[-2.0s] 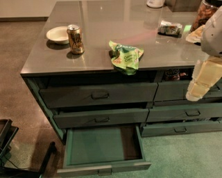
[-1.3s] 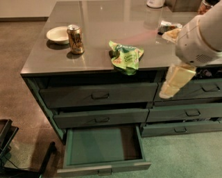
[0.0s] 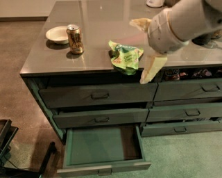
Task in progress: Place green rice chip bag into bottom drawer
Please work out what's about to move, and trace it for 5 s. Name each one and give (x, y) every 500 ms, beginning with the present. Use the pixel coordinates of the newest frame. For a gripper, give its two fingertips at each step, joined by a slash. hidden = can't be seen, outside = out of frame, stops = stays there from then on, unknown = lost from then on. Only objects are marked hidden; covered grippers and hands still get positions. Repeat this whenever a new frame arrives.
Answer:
robot gripper: (131, 23)/(143, 82) (107, 14)/(140, 69) (103, 14)/(143, 64) (104, 13)/(145, 61) (106, 13)/(146, 58) (107, 14)/(148, 56) (108, 17)/(148, 54) (108, 24)/(148, 56) (109, 30)/(147, 57) (108, 37)/(146, 60) (108, 49)/(139, 64)

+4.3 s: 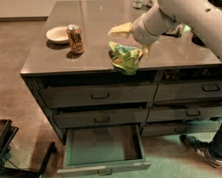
green rice chip bag: (126, 58) (125, 58) (122, 58) (121, 59) (122, 59) (124, 60) (131, 60) (130, 60) (134, 60) (141, 72) (141, 84)
robot gripper: (109, 34)/(147, 58) (107, 44)/(141, 63) (110, 58)/(133, 65) (112, 62)/(128, 65) (115, 64)/(127, 65) (116, 65)/(127, 66) (121, 66)/(133, 67) (119, 66)/(132, 67) (122, 64)/(135, 66) (130, 71)/(142, 75) (129, 82)/(142, 88)

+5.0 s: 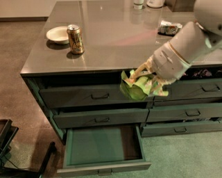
green rice chip bag: (141, 84) (124, 98) (106, 116) (103, 133) (107, 137) (110, 141) (113, 146) (114, 144) (114, 140) stops
robot gripper: (129, 82)/(142, 88) (114, 93)/(130, 102) (95, 113)/(110, 119) (93, 131)/(107, 135) (97, 137)/(110, 140) (101, 141)/(113, 144) (105, 146)/(116, 148) (107, 145)/(117, 147) (108, 141)/(117, 144) (108, 142)/(116, 144) (107, 141)/(115, 144)

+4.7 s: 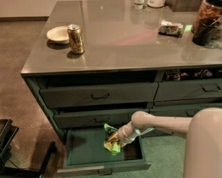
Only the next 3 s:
green rice chip bag: (113, 140) (112, 139) (110, 138) (109, 137) (109, 136) (109, 137) (110, 138)
robot gripper: (108, 142)/(116, 144) (106, 141)/(114, 143) (105, 140)/(112, 142) (104, 139)/(111, 141) (103, 138)/(111, 140) (103, 137)/(112, 141) (103, 136)/(114, 143)

